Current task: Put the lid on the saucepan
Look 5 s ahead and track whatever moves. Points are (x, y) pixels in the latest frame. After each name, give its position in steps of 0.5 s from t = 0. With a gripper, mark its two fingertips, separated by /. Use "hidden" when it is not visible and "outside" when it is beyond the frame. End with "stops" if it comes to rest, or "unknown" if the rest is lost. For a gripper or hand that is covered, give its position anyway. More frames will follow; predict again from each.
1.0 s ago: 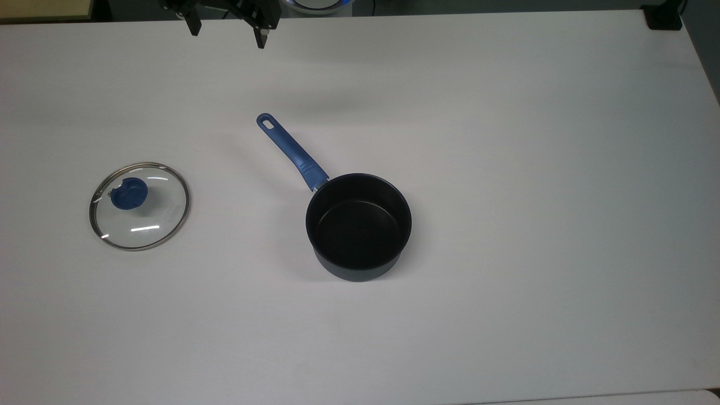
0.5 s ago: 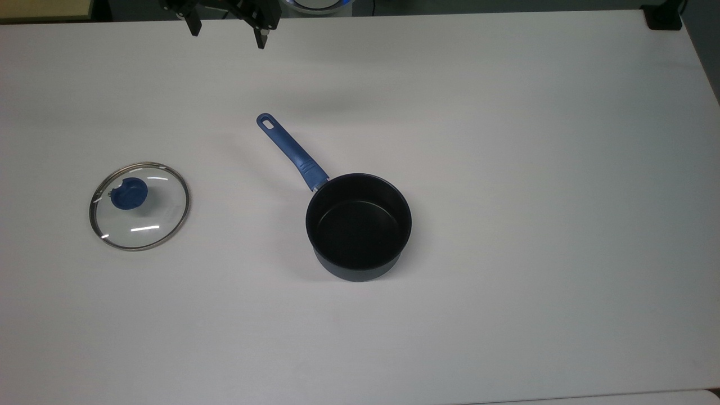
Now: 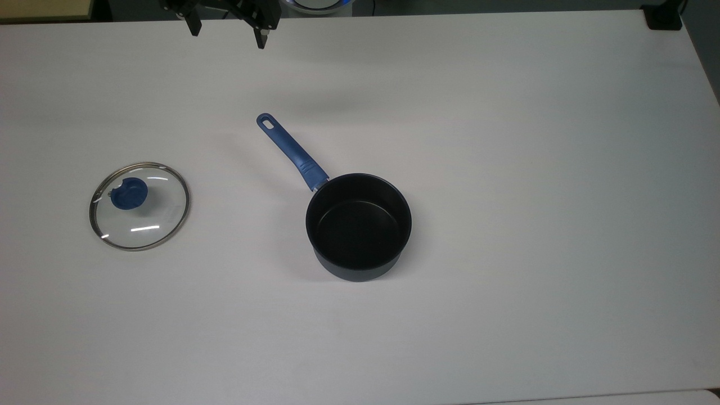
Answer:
glass lid with blue knob: (140, 206) (140, 206) (140, 206) (140, 206) (140, 206) (140, 206) (139, 206) (124, 200) (111, 175) (198, 192) (283, 202)
robot gripper: (195, 35)/(261, 47) (191, 35)/(257, 48) (138, 80)/(197, 99) (96, 133)/(146, 157) (102, 167)/(144, 194) (108, 189)/(142, 215) (113, 195)/(138, 215) (99, 188)/(123, 209) (81, 164)/(109, 185) (168, 184)/(202, 200) (256, 193)/(292, 206)

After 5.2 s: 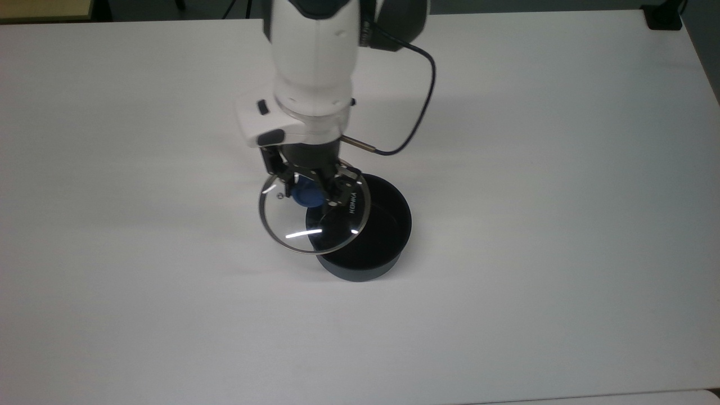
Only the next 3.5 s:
glass lid with blue knob: (315, 205) (341, 212) (354, 216) (358, 220) stops
robot gripper: (289, 195)/(326, 206) (318, 202)/(357, 212) (332, 204)/(371, 217) (338, 209)/(376, 222) (336, 209)/(378, 224) (317, 190)/(381, 209) (265, 131)/(330, 150) (223, 87)/(288, 103)

